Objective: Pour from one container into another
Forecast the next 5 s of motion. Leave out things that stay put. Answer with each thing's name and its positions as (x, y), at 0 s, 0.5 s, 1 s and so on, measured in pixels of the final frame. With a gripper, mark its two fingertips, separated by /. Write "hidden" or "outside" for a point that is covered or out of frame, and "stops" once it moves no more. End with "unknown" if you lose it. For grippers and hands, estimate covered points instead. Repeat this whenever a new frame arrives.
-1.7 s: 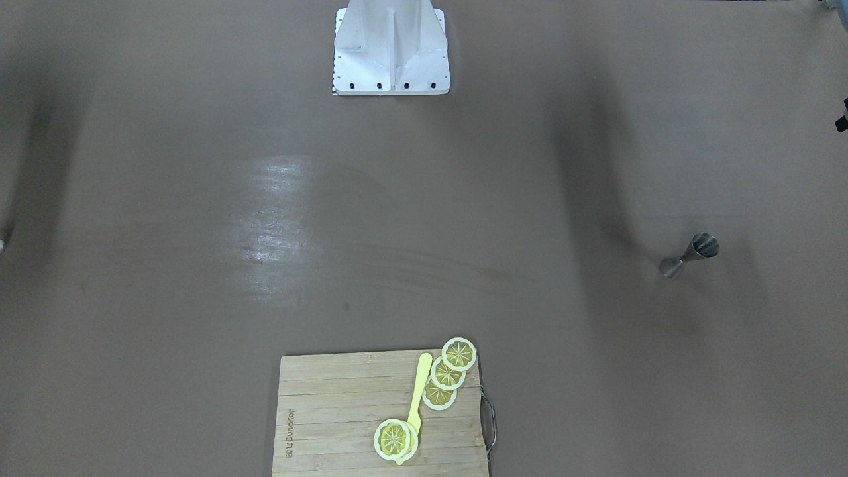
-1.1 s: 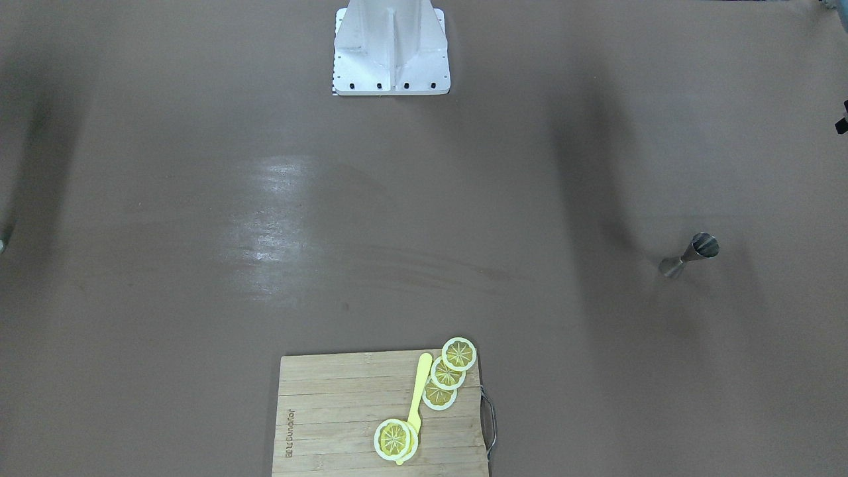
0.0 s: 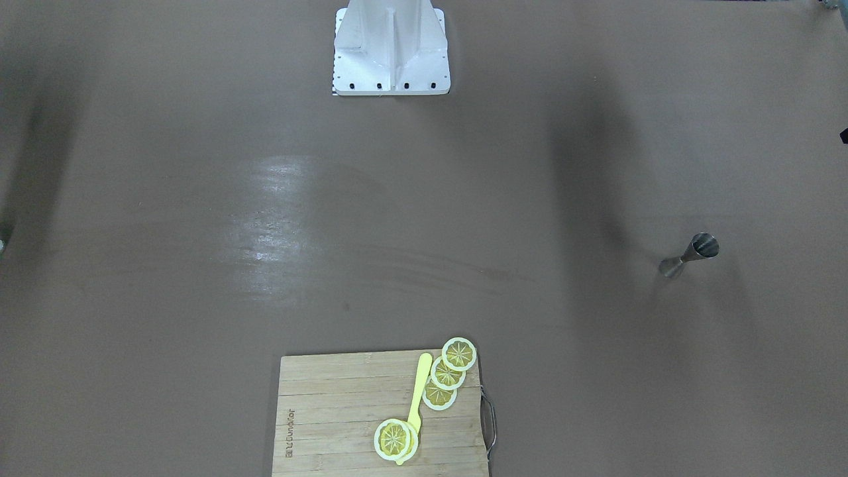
robot's left gripper: outside/(845, 140) outside outside outside outside/(834, 194) (836, 218)/(778, 214) (804, 227)/(747, 228) (770, 221)/(718, 226) (746, 217)/(697, 223) (725, 213)/(678, 220) (719, 223)/(673, 230)

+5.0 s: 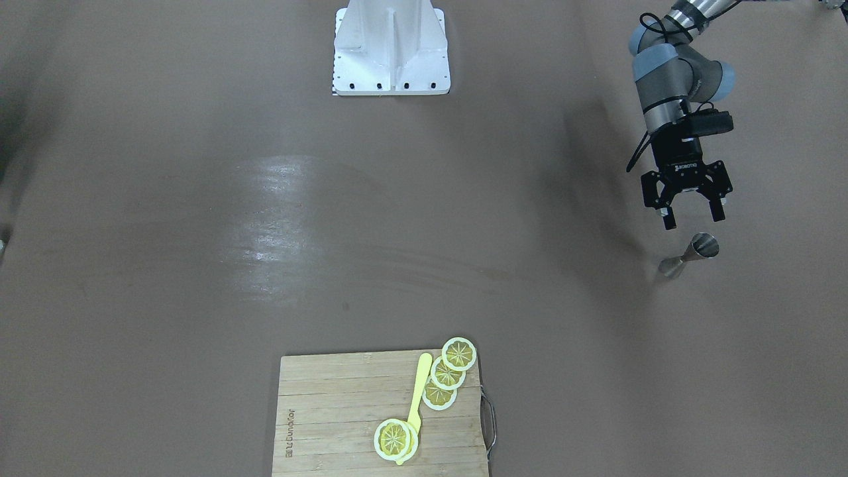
steel jigger: (689, 256) (689, 256) (689, 256) (689, 256) (689, 256) (689, 255) (689, 254) (689, 254) (671, 247) (636, 235) (594, 228)
small clear glass cup: (0, 244) (0, 244) (0, 244) (0, 244) (0, 244) (0, 244) (1, 245) (1, 246) (7, 248) (18, 250) (51, 251)
robot's left gripper: (719, 222)/(673, 230) (718, 239)/(675, 248) (717, 254)/(675, 265) (712, 260)/(671, 271) (712, 261)/(673, 272) (712, 261)/(673, 272) (705, 266)/(679, 273) (699, 269)/(687, 273) (691, 264)/(680, 266) (652, 255)/(640, 256) (594, 251)/(581, 250)
robot's right gripper: outside outside (2, 233)/outside (5, 239)/outside (6, 241)/outside (3, 247)/outside (3, 248)/outside (3, 246)/outside (6, 241)/outside (26, 247)/(1, 269) (73, 263)/(51, 287)

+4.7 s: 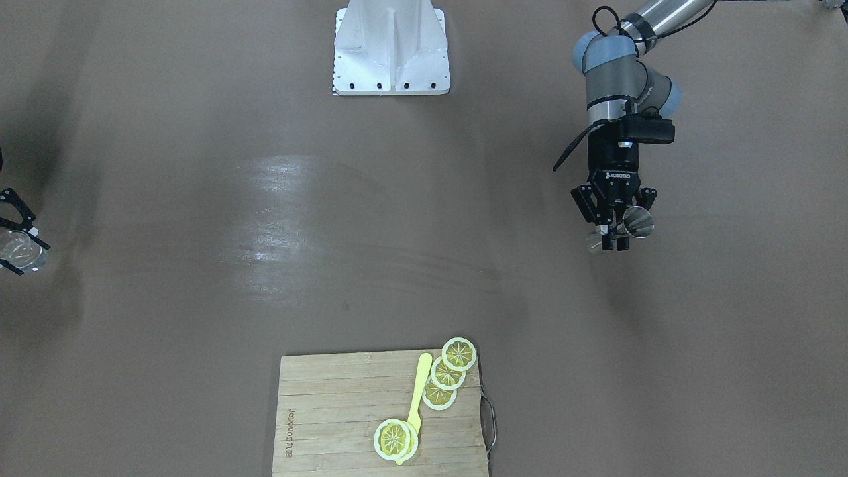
steel jigger: (621, 231) (576, 226) (530, 222) (496, 220) (468, 219) (430, 215) (392, 212) (364, 202) (346, 191) (342, 193) (339, 194)
small clear glass cup: (23, 250) (71, 251) (119, 253) (155, 247) (182, 234) (212, 220) (242, 205) (257, 197) (264, 191) (271, 182) (277, 173)
robot's left gripper: (621, 252)/(610, 252) (584, 252)/(570, 251) (539, 252)/(527, 248) (487, 240)/(479, 233) (465, 264)/(460, 254) (421, 265)/(418, 255) (385, 238)/(383, 227) (357, 219)/(356, 209) (342, 209)/(341, 199) (336, 211)/(335, 202) (333, 213)/(333, 203)
robot's right gripper: (44, 253)/(20, 275) (96, 267)/(73, 293) (145, 258)/(125, 284) (185, 239)/(168, 266) (213, 220)/(198, 247) (244, 204)/(231, 231) (268, 198)/(257, 225) (276, 188)/(264, 215) (284, 183)/(273, 211) (297, 167)/(287, 194) (296, 163)/(289, 190)

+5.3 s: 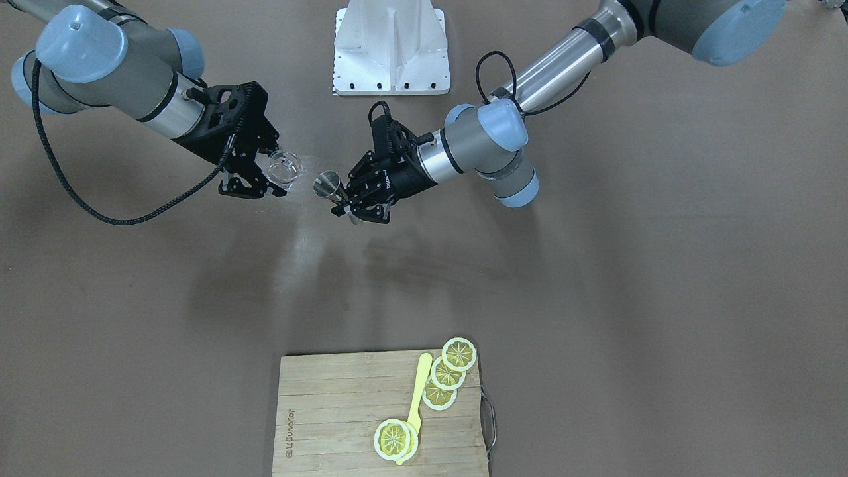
small clear glass cup: (281, 168) (288, 167) (294, 166) (298, 167) (302, 168) (302, 168) (303, 168) (303, 168) (303, 168) (295, 167) (276, 166)

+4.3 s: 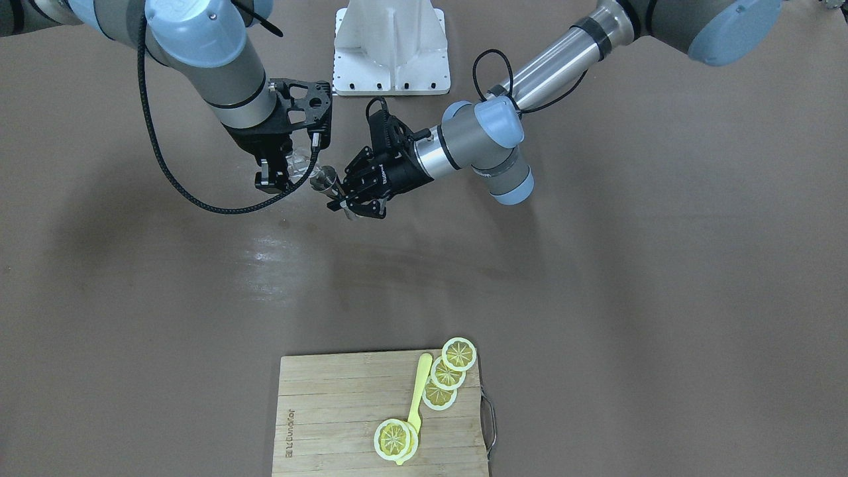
steel jigger: (333, 189) (334, 189) (336, 188) (349, 189) (399, 197) (450, 206) (496, 218) (540, 232) (581, 243) (608, 247) (635, 251)
small clear glass cup: (303, 167) (284, 166) (265, 165) (236, 168) (175, 183) (114, 198) (83, 207) (64, 215) (54, 223) (76, 231) (98, 238)
robot's left gripper: (329, 208)/(328, 198) (329, 208)/(328, 199) (327, 207)/(327, 197) (343, 209)/(341, 199) (395, 221)/(391, 212) (442, 233)/(434, 224) (495, 245)/(484, 239) (544, 262)/(532, 258) (582, 270)/(569, 267) (615, 274)/(602, 274) (641, 274)/(628, 275)
robot's right gripper: (293, 156)/(291, 183) (289, 149)/(286, 176) (285, 152)/(279, 179) (239, 165)/(227, 190) (179, 172)/(162, 195) (131, 199)/(112, 221) (90, 203)/(69, 224) (67, 211)/(45, 230) (74, 226)/(52, 246) (97, 238)/(76, 259) (125, 239)/(106, 260)

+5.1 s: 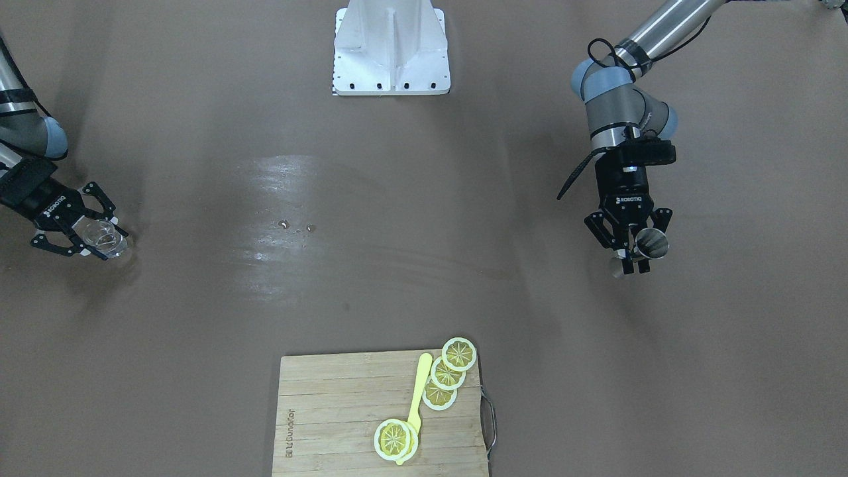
steel jigger: (641, 252) (665, 247) (688, 242) (703, 243) (710, 248) (707, 250) (701, 251) (693, 251) (683, 250) (672, 249) (668, 249)
robot's left gripper: (649, 274)/(636, 275) (684, 271)/(671, 274) (704, 267)/(692, 271) (722, 260)/(710, 265) (721, 267)/(711, 272) (723, 269)/(714, 274) (716, 269)/(708, 274) (689, 263)/(681, 268) (683, 260)/(673, 266) (685, 255)/(664, 267) (689, 246)/(653, 266)
robot's right gripper: (129, 239)/(110, 260) (135, 239)/(117, 260) (138, 239)/(120, 260) (137, 238)/(119, 258) (140, 231)/(114, 260) (140, 221)/(106, 260) (128, 208)/(94, 246) (92, 181)/(58, 219) (31, 162)/outside outside outside

